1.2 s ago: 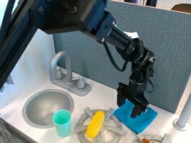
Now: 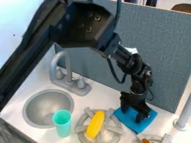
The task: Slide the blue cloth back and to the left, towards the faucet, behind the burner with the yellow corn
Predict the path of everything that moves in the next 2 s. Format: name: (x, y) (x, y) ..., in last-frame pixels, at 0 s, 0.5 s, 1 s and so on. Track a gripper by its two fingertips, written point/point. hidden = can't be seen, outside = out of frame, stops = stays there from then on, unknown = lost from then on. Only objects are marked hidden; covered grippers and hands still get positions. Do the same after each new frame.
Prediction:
blue cloth: (135, 115) (134, 113) (123, 106) (113, 102) (113, 102)
black robot gripper: (124, 112)/(137, 122) (124, 111)/(137, 121) (113, 100)/(126, 110) (99, 94)/(112, 101) (94, 96)/(107, 102)

